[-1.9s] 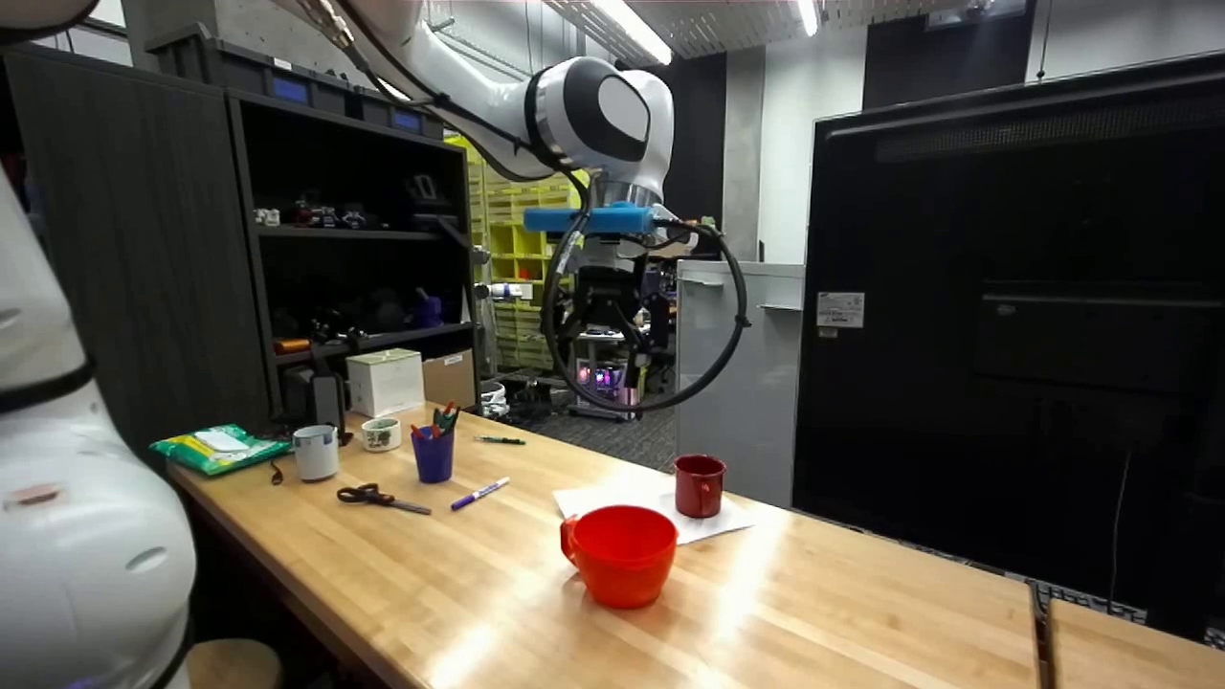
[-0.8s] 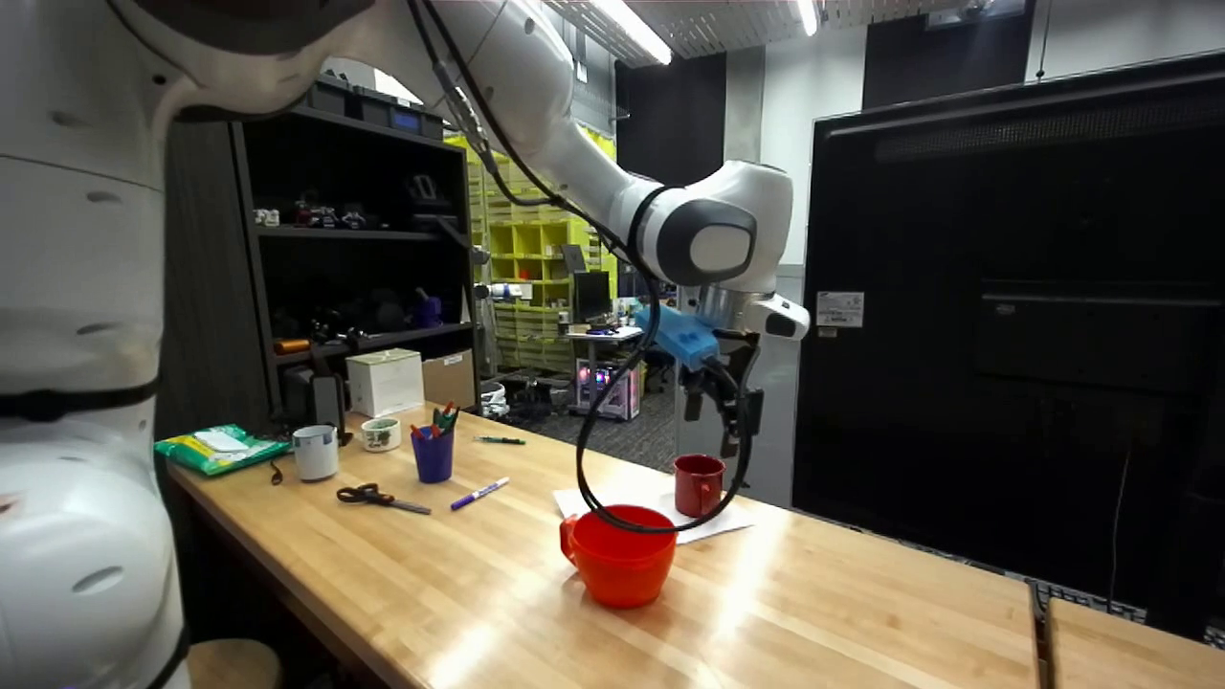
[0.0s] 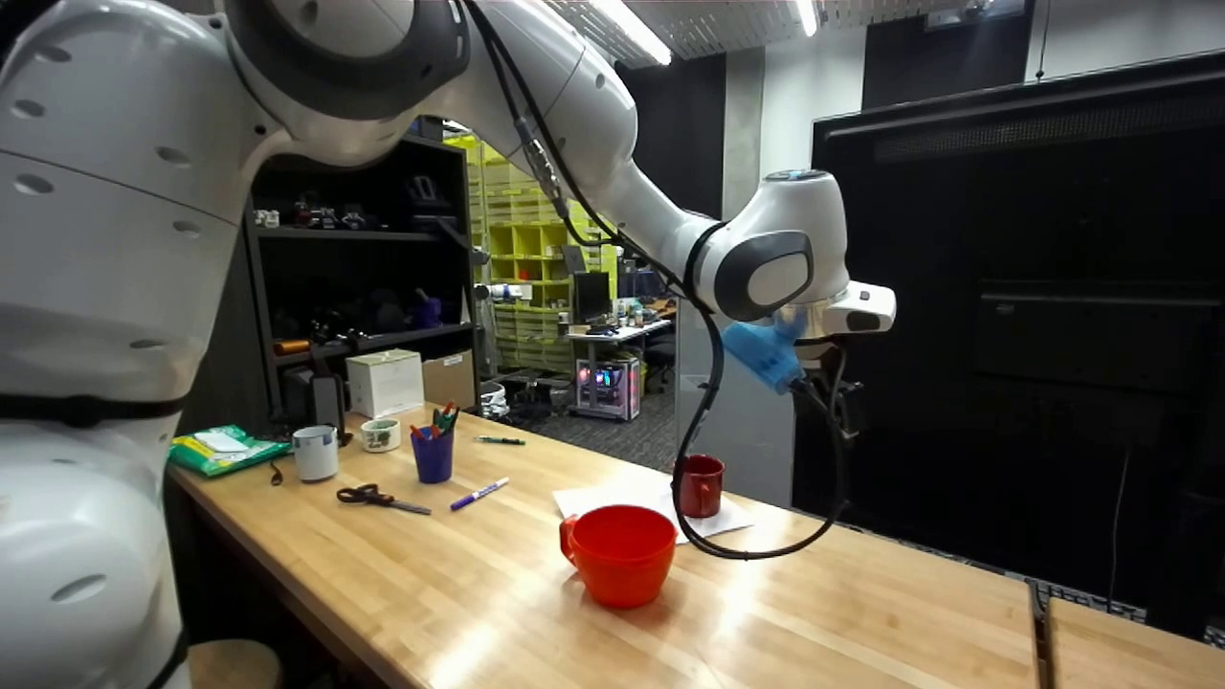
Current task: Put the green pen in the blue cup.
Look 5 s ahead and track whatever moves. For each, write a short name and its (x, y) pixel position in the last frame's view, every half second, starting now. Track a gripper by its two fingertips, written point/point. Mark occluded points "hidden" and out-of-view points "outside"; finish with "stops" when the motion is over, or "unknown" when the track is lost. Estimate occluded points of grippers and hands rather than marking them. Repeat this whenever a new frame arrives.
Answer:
gripper: (846, 447)/(805, 414) (887, 473)/(844, 438) (1005, 573)/(947, 528) (998, 579)/(930, 531) (981, 639)/(912, 575) (957, 667)/(887, 598) outside/(867, 629) outside/(847, 668) outside/(804, 657) stops

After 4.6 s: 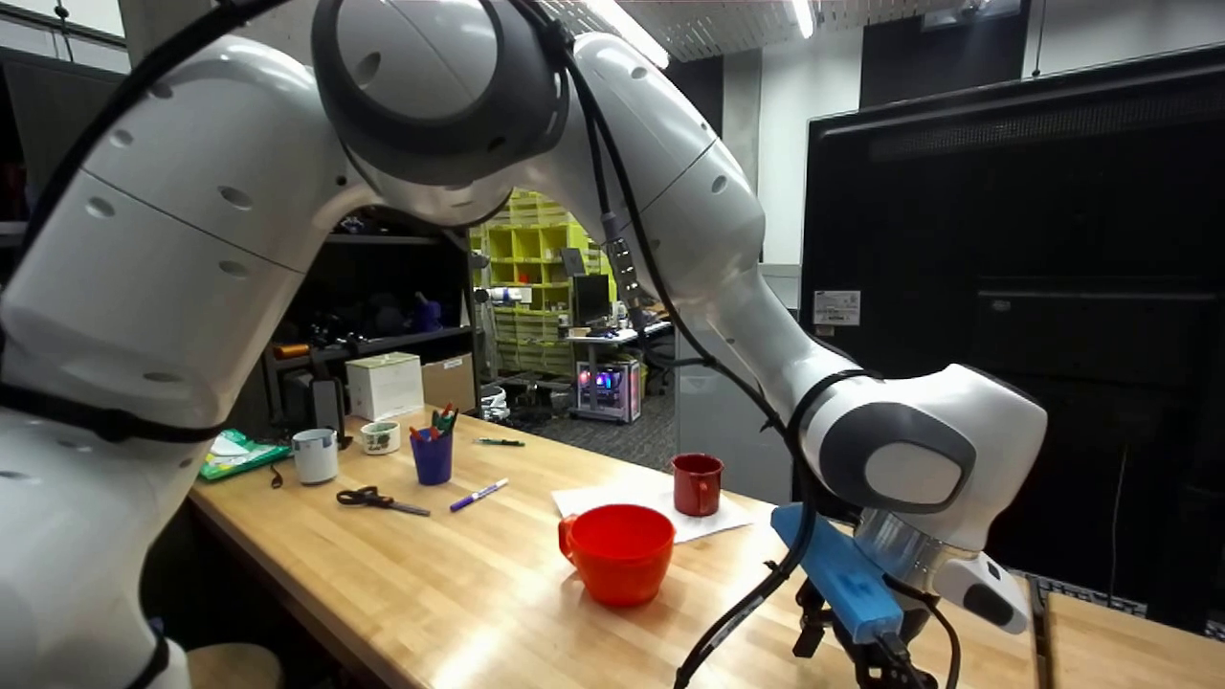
green pen: hidden hidden hidden hidden hidden (793, 592) (780, 544) (776, 544) (698, 478) (622, 424) (599, 417)
gripper: outside/(803, 660) outside/(806, 665) outside/(811, 677) outside outside (798, 576)/(793, 571) (790, 547)/(785, 543) (786, 547)/(780, 542) (710, 468)/(705, 466) (612, 422)/(607, 421) (610, 424)/(605, 423)

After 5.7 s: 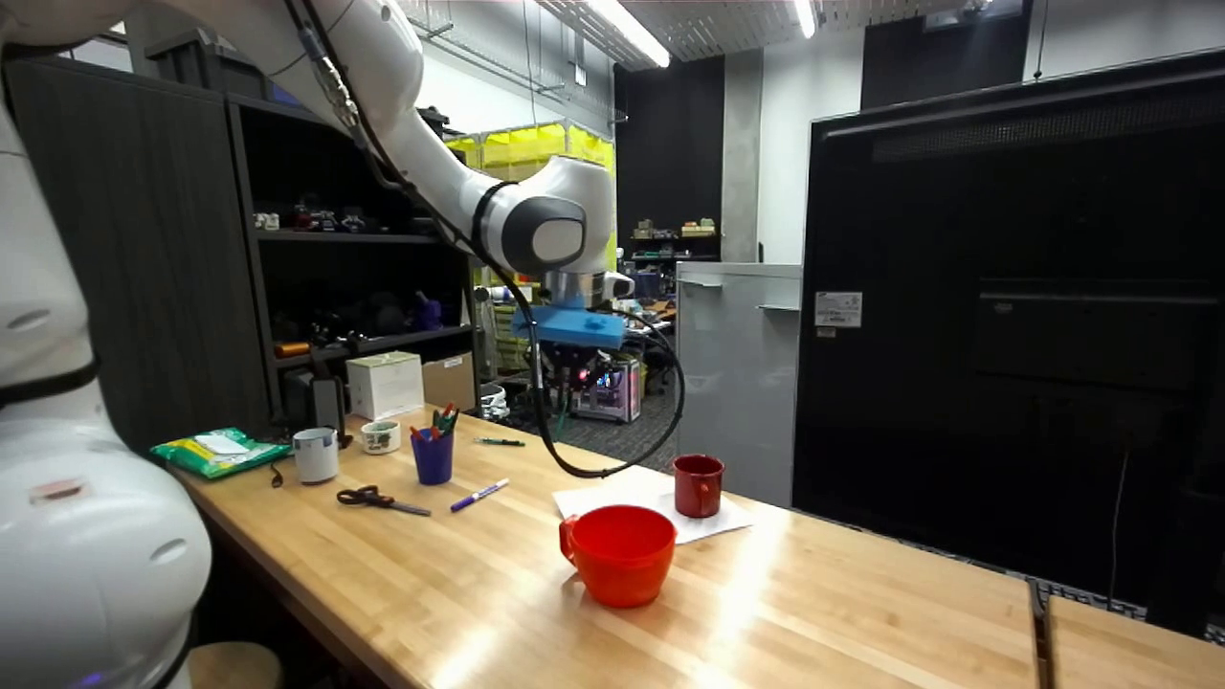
green pen: (565, 406) (530, 391) (519, 389) (498, 384) (477, 375) (480, 375) (470, 380) (449, 390) (458, 374) (459, 364) (459, 364)
gripper: (568, 410)/(562, 410) (528, 395)/(523, 395) (530, 397)/(524, 396) (500, 389)/(495, 389) (487, 384)/(482, 384) (487, 384)/(482, 384) (486, 385)/(481, 385) (452, 390)/(447, 390) (459, 377)/(455, 379) (465, 365)/(462, 368) (466, 365)/(463, 368)

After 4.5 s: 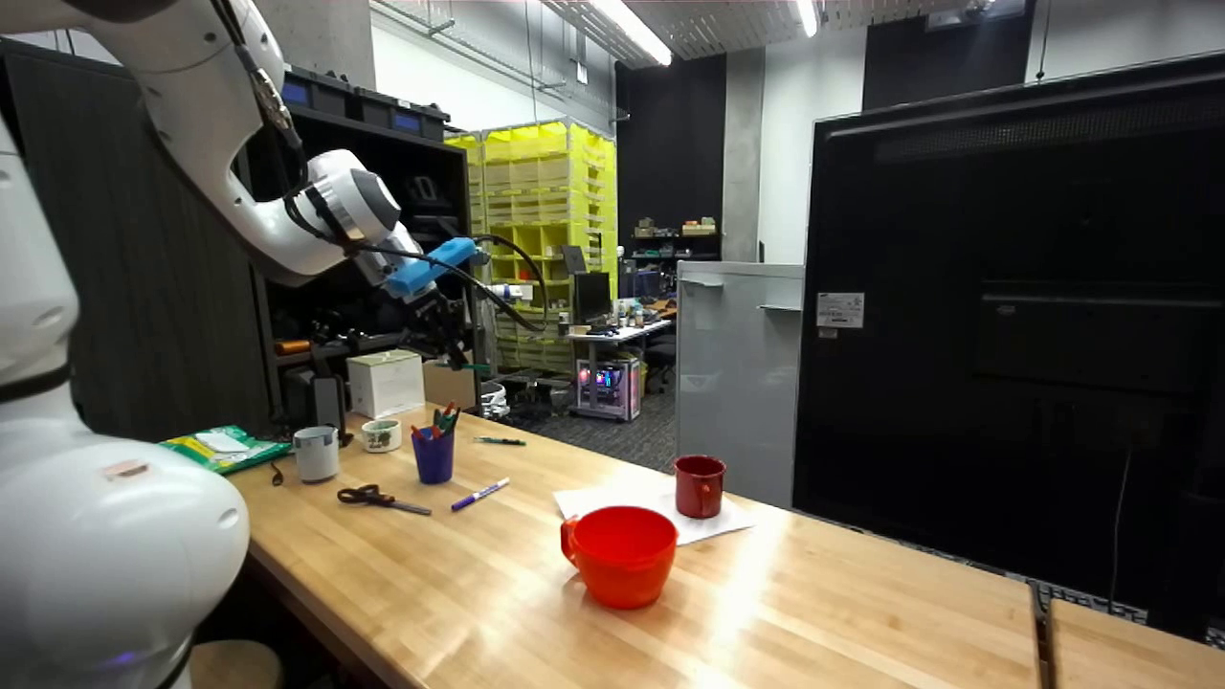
green pen: (459, 364) (460, 361) (463, 323) (434, 334) (427, 350) (426, 354) (418, 367) (414, 377) (418, 378) (433, 378) (454, 380)
gripper: (465, 365)/(462, 368) (466, 365)/(463, 367) (465, 327)/(464, 330) (443, 337)/(443, 340) (436, 343)/(437, 345) (431, 348)/(433, 350) (420, 366)/(422, 368) (410, 382)/(412, 384) (411, 383)/(413, 384) (434, 375)/(436, 376) (460, 374)/(461, 375)

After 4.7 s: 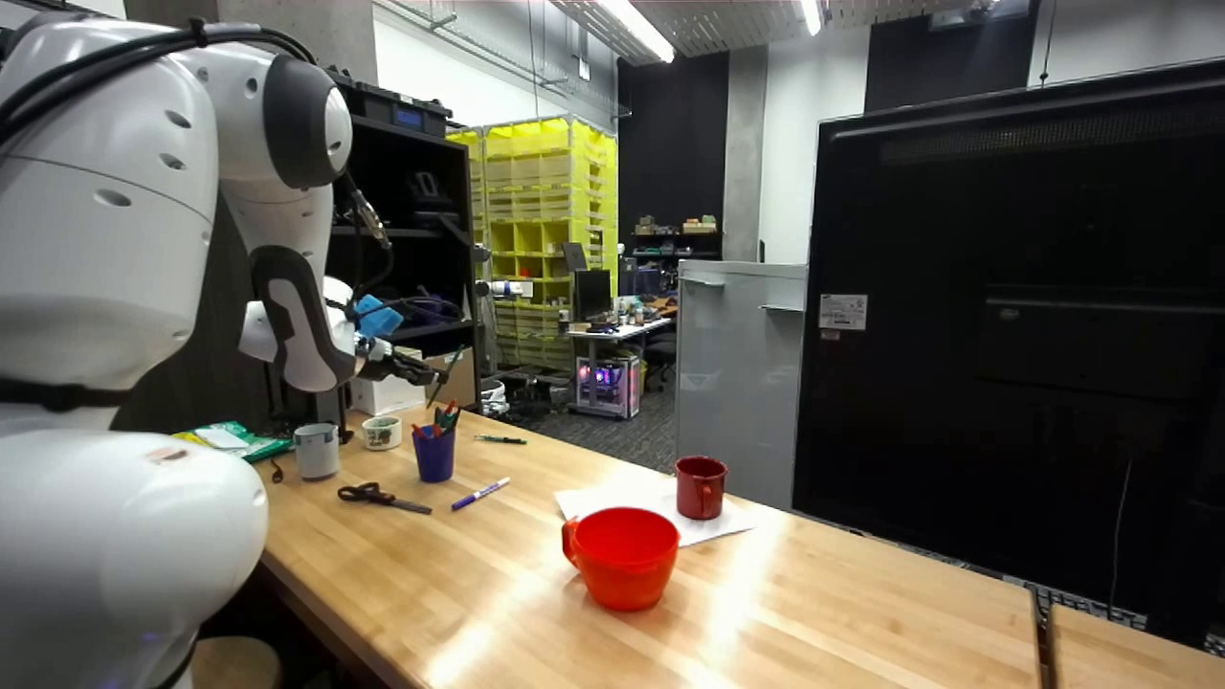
green pen: (444, 377) (457, 381) (457, 389) (453, 395) (448, 401) (444, 411) (441, 422) (439, 434) stops
gripper: (446, 374)/(448, 375) (462, 374)/(464, 375) (464, 383)/(465, 384) (460, 395)/(462, 397) (451, 402)/(453, 403) (440, 400)/(448, 406) (431, 392)/(448, 405) (424, 346)/(440, 363) (428, 341)/(433, 358) (440, 362)/(432, 375) (463, 365)/(448, 379)

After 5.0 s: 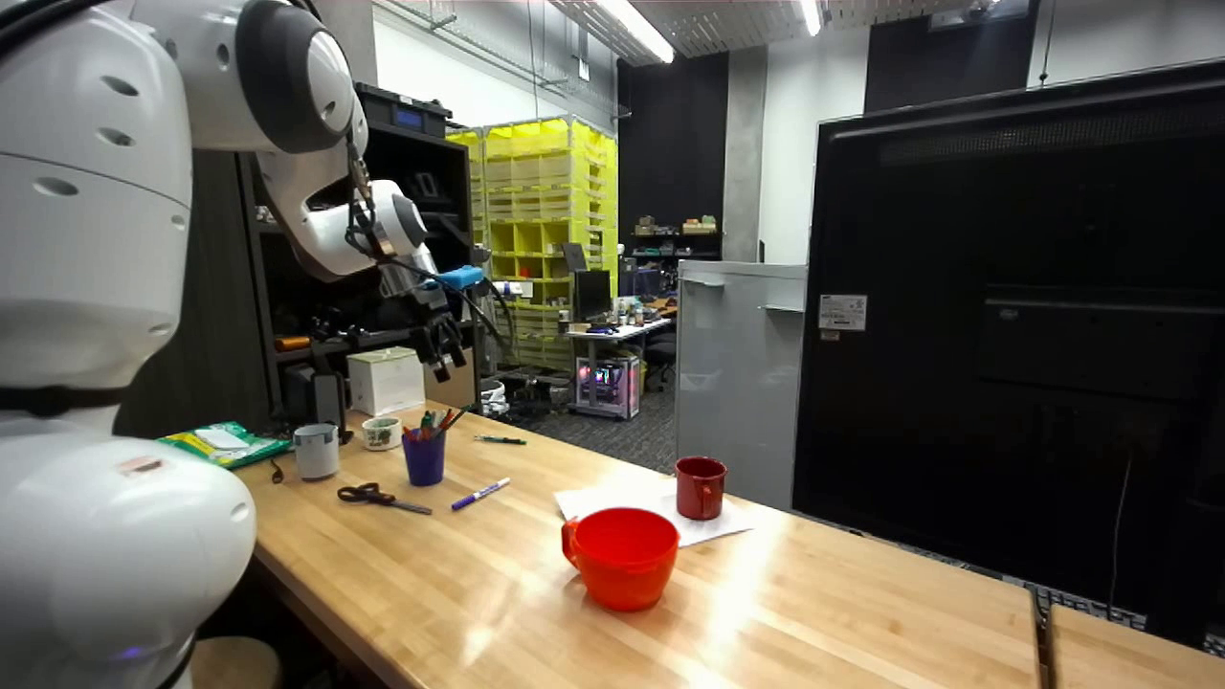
gripper: (463, 365)/(448, 379) (466, 382)/(447, 397) (470, 399)/(450, 415) (463, 409)/(451, 420) (458, 410)/(457, 410) (465, 396)/(460, 401) (472, 393)/(459, 408) (477, 403)/(459, 419) (473, 420)/(463, 429) (459, 418)/(458, 420) (442, 411)/(441, 412)

